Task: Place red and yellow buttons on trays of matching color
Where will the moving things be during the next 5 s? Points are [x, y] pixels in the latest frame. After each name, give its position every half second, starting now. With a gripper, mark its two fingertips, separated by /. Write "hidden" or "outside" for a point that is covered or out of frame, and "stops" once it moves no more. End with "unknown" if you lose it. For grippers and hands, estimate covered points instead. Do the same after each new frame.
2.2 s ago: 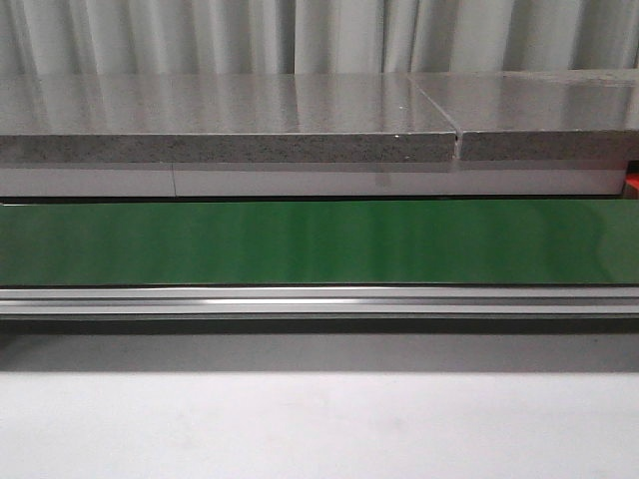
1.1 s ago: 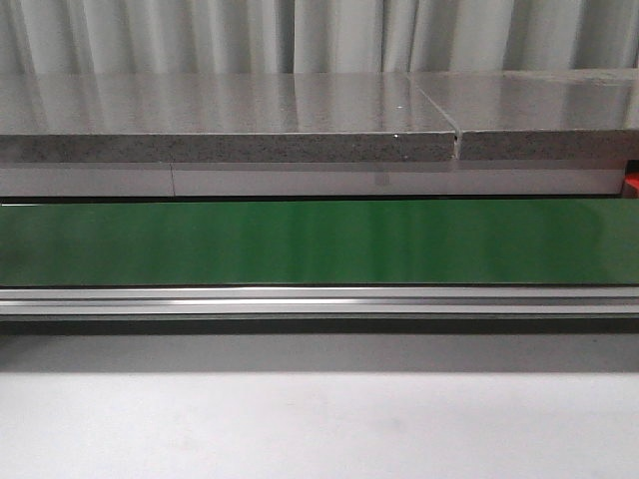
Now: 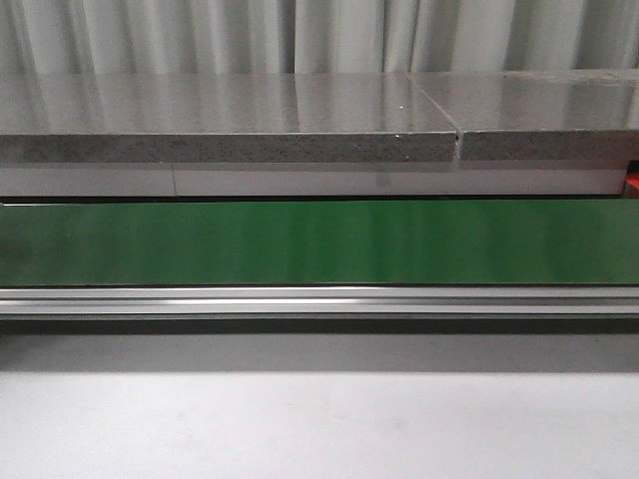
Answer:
red mushroom push button: hidden hidden hidden hidden [15, 206] [48, 205] [85, 205] [120, 205] [152, 205] [187, 204] [222, 204]

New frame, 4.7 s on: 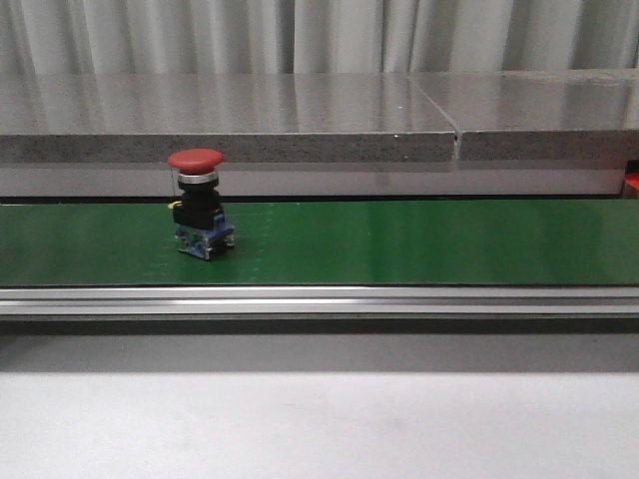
red mushroom push button: [201, 204] [237, 204] [273, 203] [310, 203] [345, 203] [380, 203] [415, 203] [451, 203] [487, 202] [524, 202] [560, 202]
yellow mushroom push button: hidden hidden hidden hidden hidden hidden [13, 205] [32, 204] [65, 203] [100, 203] [134, 203]
robot's right gripper: outside outside outside outside outside outside outside outside outside outside [565, 147]/outside

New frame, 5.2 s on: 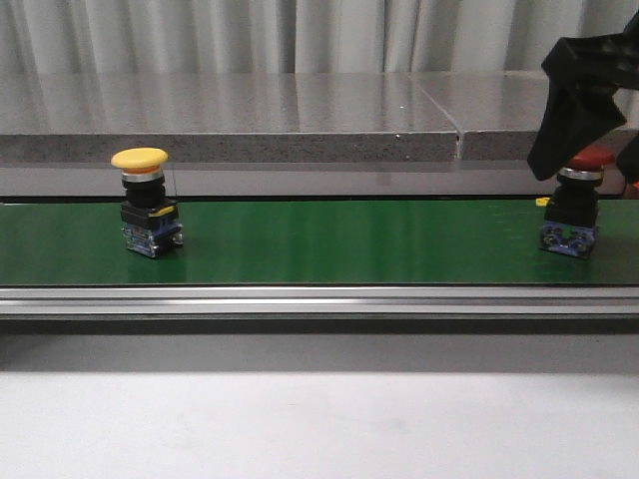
red mushroom push button: [575, 202] [611, 172] hidden hidden hidden hidden hidden hidden hidden hidden hidden
yellow mushroom push button: [148, 203] [183, 202] [218, 202] [253, 202] [289, 202] [324, 202] [359, 202] [394, 201] [431, 201] [467, 201] [493, 203]
robot's right gripper: [546, 166]/[616, 173] [577, 148]/[617, 153] outside outside outside outside outside [594, 115]/outside [532, 161]/[590, 159] [466, 175]/[522, 168] [466, 198]/[497, 193]

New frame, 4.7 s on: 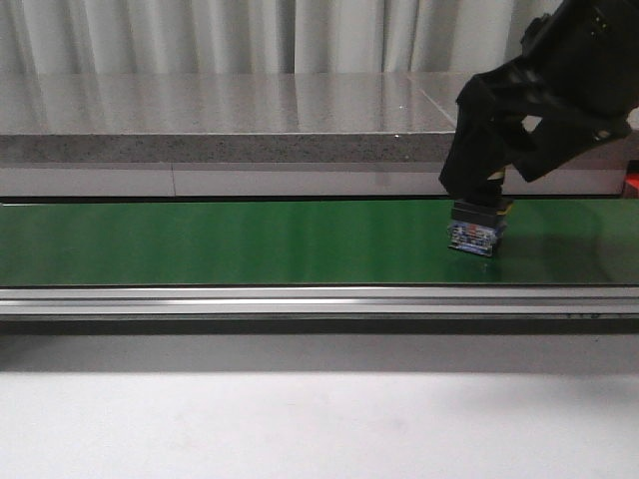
yellow mushroom push button: [481, 201] [500, 205] hidden hidden hidden hidden hidden hidden hidden hidden hidden
robot's right gripper: [458, 180]/[514, 173] [466, 198]/[497, 193] [609, 126]/outside outside outside outside outside outside outside outside outside

